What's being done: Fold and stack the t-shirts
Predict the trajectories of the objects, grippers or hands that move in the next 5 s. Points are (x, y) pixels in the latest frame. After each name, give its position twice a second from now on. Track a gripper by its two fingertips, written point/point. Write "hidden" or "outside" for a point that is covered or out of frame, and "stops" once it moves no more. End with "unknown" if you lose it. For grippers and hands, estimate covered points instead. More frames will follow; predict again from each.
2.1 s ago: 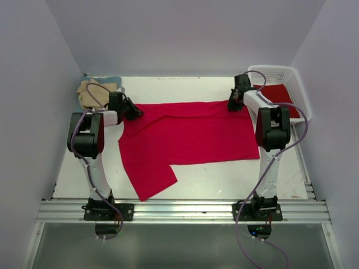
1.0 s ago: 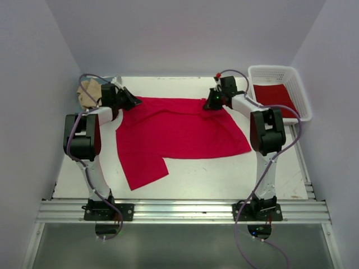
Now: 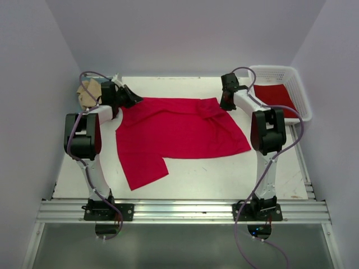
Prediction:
robot's left gripper: (142, 99)/(142, 99) (143, 100)/(143, 100) (144, 102)/(144, 102) (144, 103)/(144, 103) (144, 104)/(144, 104) (144, 106)/(144, 106) (139, 99)/(146, 95) (149, 103)/(155, 100) (152, 104)/(152, 104) (152, 112)/(152, 112) (157, 118)/(157, 118)
robot's right gripper: (226, 110)/(226, 110) (219, 108)/(219, 108) (216, 107)/(216, 107) (236, 111)/(236, 111) (243, 108)/(243, 108) (242, 108)/(242, 108) (217, 97)/(217, 97) (212, 131)/(212, 131) (214, 134)/(214, 134) stops

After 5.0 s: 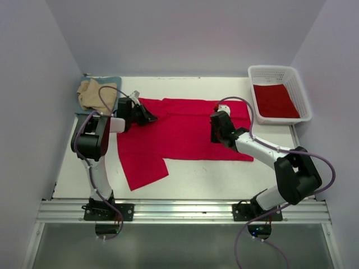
robot's left gripper: (157, 118)/(157, 118) (157, 117)/(157, 117) (161, 125)/(164, 123) (152, 119)/(160, 116) (150, 114)/(150, 114) (145, 106)/(145, 106) (142, 113)/(142, 113) (136, 129)/(150, 125) (125, 164)/(141, 163) (123, 185)/(140, 186) (122, 181)/(139, 181)
robot's right gripper: (214, 136)/(214, 136) (214, 138)/(214, 138) (214, 138)/(214, 138) (222, 139)/(222, 139) (225, 133)/(225, 133) (224, 134)/(224, 134) (236, 133)/(236, 133) (236, 140)/(242, 142) (228, 150)/(236, 152) stops

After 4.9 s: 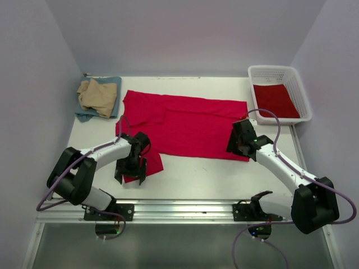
crimson t-shirt: (177, 131) (177, 131) (177, 131) (177, 131) (177, 131) (178, 129) (181, 126) (183, 121) (184, 117) (185, 116) (185, 115)
robot's left gripper: (122, 183)/(139, 183) (128, 180)/(136, 180) (132, 178)/(134, 178) (136, 176)/(137, 176) (136, 175)/(138, 175) (137, 175)/(138, 175) (137, 160)/(137, 160) (129, 137)/(129, 137) (129, 115)/(129, 115) (129, 108)/(129, 108) (131, 102)/(131, 102)
robot's right gripper: (229, 149)/(238, 151) (233, 149)/(237, 150) (241, 155)/(247, 157) (243, 159)/(248, 161) (245, 157)/(251, 160) (247, 153)/(247, 153) (250, 150)/(250, 150) (251, 142)/(251, 142) (253, 131)/(253, 131) (251, 115)/(251, 115) (248, 114)/(248, 114)

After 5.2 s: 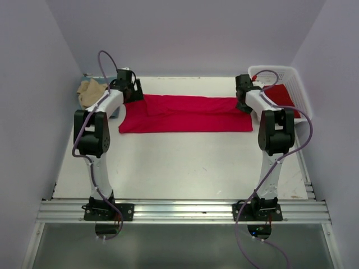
crimson t-shirt: (186, 114) (186, 114) (186, 114) (189, 120) (192, 126) (185, 142) stops
robot's left gripper: (124, 102)/(139, 98) (117, 86)/(134, 79) (140, 121)/(140, 121) (143, 120)/(143, 120) (148, 102)/(148, 102) (161, 99)/(161, 99) (167, 96)/(167, 96) (144, 68)/(155, 63) (136, 120)/(149, 112) (139, 126)/(152, 120) (139, 130)/(152, 125)
robot's right gripper: (244, 111)/(249, 113) (242, 93)/(251, 98) (233, 110)/(233, 110) (229, 118)/(229, 118) (216, 152)/(216, 152) (190, 193)/(190, 193) (167, 198)/(167, 198) (167, 119)/(180, 115) (179, 104)/(188, 102) (173, 107)/(182, 105) (169, 102)/(176, 100)

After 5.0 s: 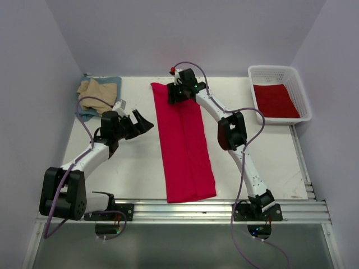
robot's left gripper: (139, 130)/(152, 125) (140, 132)/(153, 128) (140, 133)/(153, 128) (140, 133)/(153, 128) (140, 134)/(153, 130) (140, 134)/(153, 130) (140, 136)/(153, 131) (140, 136)/(153, 131) (140, 135)/(153, 131) (156, 162)/(170, 162) (158, 198)/(172, 195)
robot's right gripper: (169, 102)/(176, 100) (174, 104)/(180, 101) (167, 91)/(174, 87) (169, 102)/(175, 99) (173, 102)/(175, 101) (176, 102)/(176, 102) (184, 94)/(185, 94) (194, 106)/(194, 106) (192, 111)/(205, 108) (205, 147)/(217, 146) (207, 171)/(217, 172)

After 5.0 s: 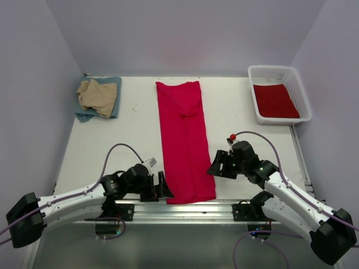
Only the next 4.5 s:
crimson t-shirt: (185, 143) (185, 143) (185, 143) (185, 143) (185, 143) (185, 141) (184, 134) (183, 129) (182, 125) (182, 121)
robot's left gripper: (159, 200)/(173, 197) (166, 199)/(178, 195) (172, 205)/(177, 203) (171, 205)/(171, 205) (173, 203)/(173, 203) (171, 196)/(171, 196) (168, 181)/(168, 181) (164, 163)/(164, 163) (164, 148)/(164, 148) (159, 123)/(168, 123)
robot's right gripper: (207, 172)/(217, 174) (208, 179)/(215, 182) (213, 188)/(221, 192) (211, 192)/(216, 195) (214, 193)/(214, 193) (213, 186)/(213, 186) (211, 170)/(211, 170) (208, 154)/(208, 154) (204, 137)/(204, 137) (194, 112)/(206, 113)

